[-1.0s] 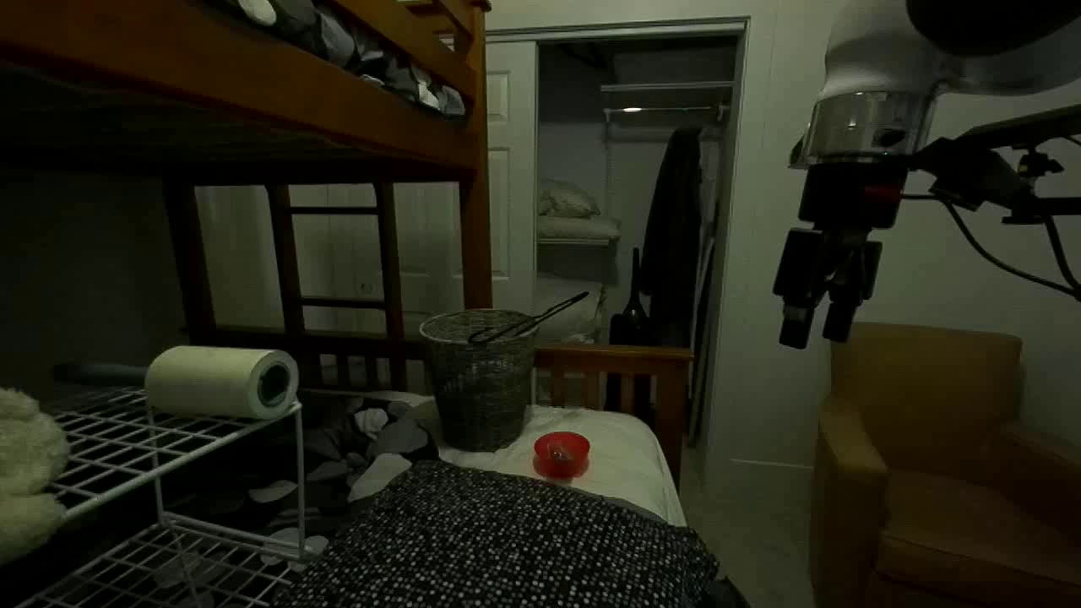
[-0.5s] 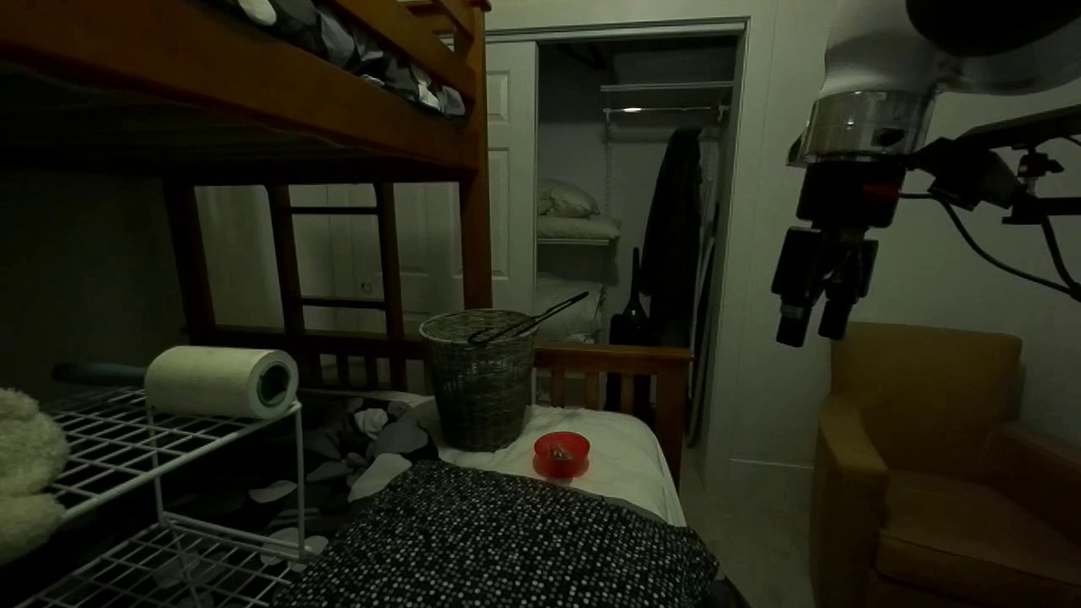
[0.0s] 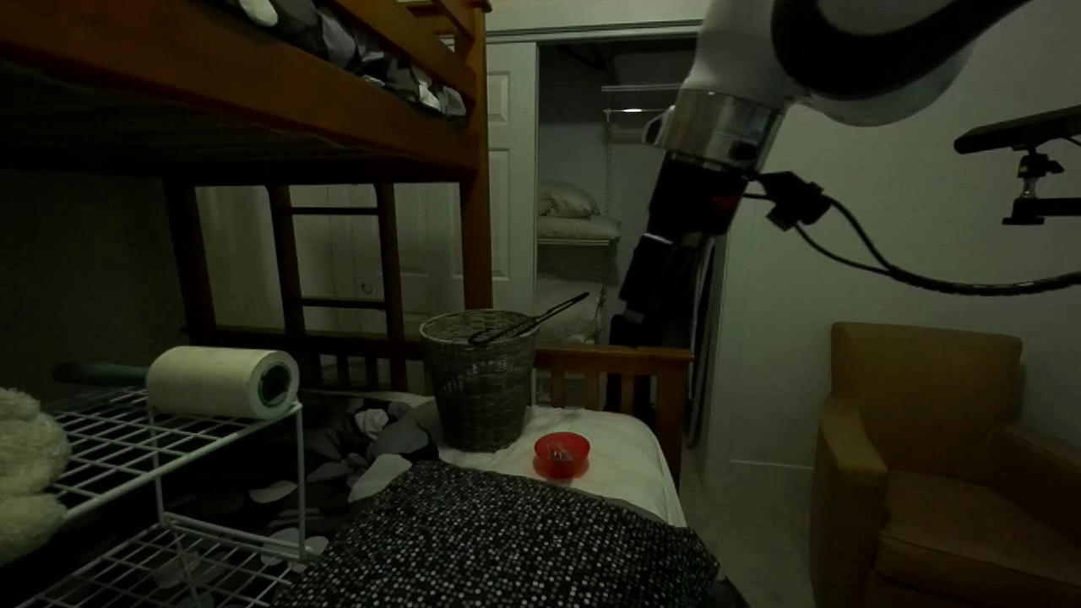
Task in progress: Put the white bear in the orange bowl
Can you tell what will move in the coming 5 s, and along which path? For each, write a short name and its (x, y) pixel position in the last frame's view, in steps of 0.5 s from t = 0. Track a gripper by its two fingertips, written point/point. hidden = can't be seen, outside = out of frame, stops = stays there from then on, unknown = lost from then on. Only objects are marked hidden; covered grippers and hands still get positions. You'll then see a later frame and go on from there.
white plush bear: (10, 473) (10, 473) (10, 473) (10, 473) (10, 473) (10, 473) (7, 480) (2, 443) hidden (27, 314) (132, 300)
gripper: (658, 324)/(630, 345) (464, 350)/(428, 398) (436, 346)/(394, 394) (274, 313)/(216, 366) (91, 350)/(29, 422) outside outside outside outside outside (164, 251)/(141, 252)

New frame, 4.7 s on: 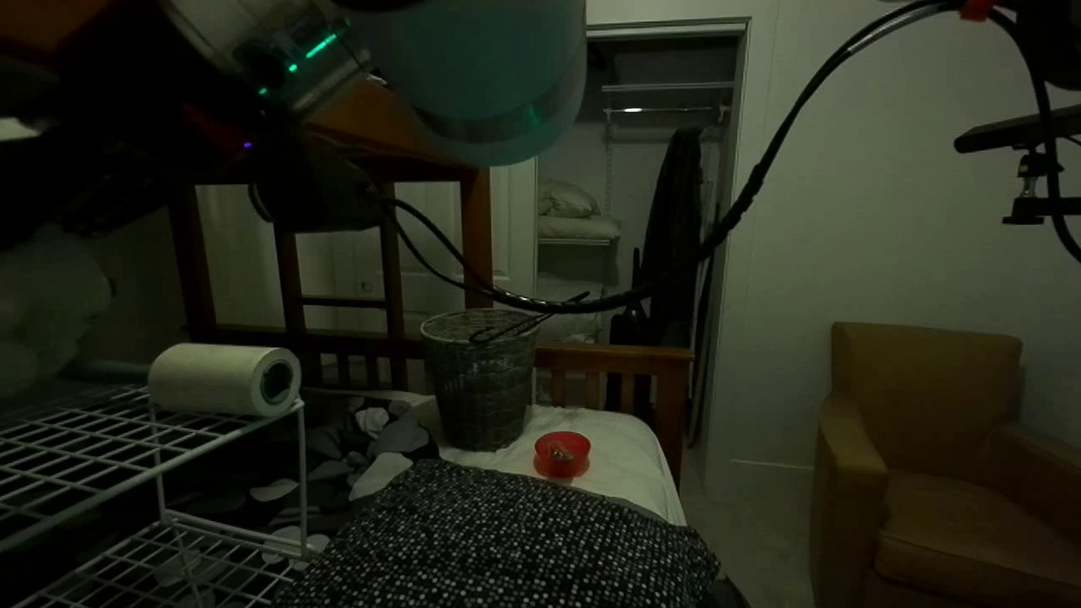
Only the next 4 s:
white plush bear: (27, 314) (184, 293) (341, 272) (501, 265) (586, 313) (586, 365) (559, 408) (552, 432) (554, 431)
gripper: outside (244, 238)/(223, 238) (360, 237)/(344, 236) (530, 245)/(521, 244) (619, 297)/(611, 296) (598, 348)/(590, 347) (566, 402)/(558, 401) (572, 415)/(565, 414) (579, 416)/(551, 412)

